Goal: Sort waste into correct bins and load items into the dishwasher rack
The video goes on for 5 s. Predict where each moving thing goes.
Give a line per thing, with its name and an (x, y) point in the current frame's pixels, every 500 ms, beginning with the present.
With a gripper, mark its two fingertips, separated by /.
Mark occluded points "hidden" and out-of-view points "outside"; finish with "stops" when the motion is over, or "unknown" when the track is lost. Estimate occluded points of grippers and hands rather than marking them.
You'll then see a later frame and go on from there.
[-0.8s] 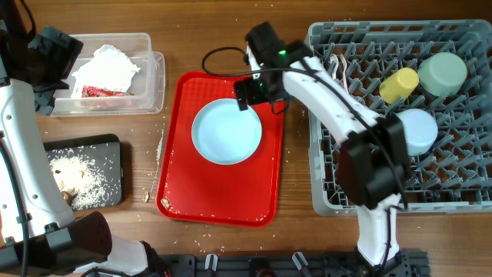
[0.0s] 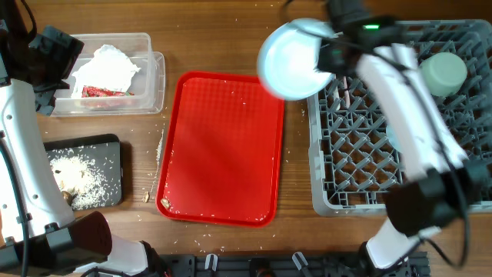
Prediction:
light blue plate: (297, 59) (315, 66) (333, 73) (333, 75) (337, 75) stops
robot's left gripper: (53, 94)/(75, 51) (53, 94)/(75, 52) (53, 94)/(75, 52) (53, 94)/(75, 52) (53, 94)/(75, 52) (53, 94)/(75, 52) (53, 94)/(75, 52) (53, 94)/(75, 52) (53, 94)/(75, 52) (67, 60)/(96, 25) (86, 76)/(131, 66)
robot's right gripper: (338, 62)/(339, 62) (373, 66)/(374, 66) (355, 70)/(407, 84) (366, 60)/(366, 60) (373, 50)/(392, 56) (427, 168)/(481, 189) (431, 180)/(488, 194) (380, 130)/(427, 133) (361, 139)/(402, 141) stops

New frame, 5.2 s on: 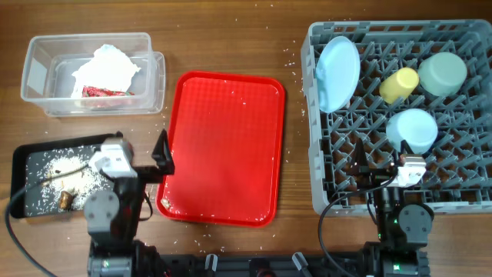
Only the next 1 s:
robot's left gripper: (121, 126)/(162, 124) (130, 146)/(170, 146) (128, 148)/(168, 146)

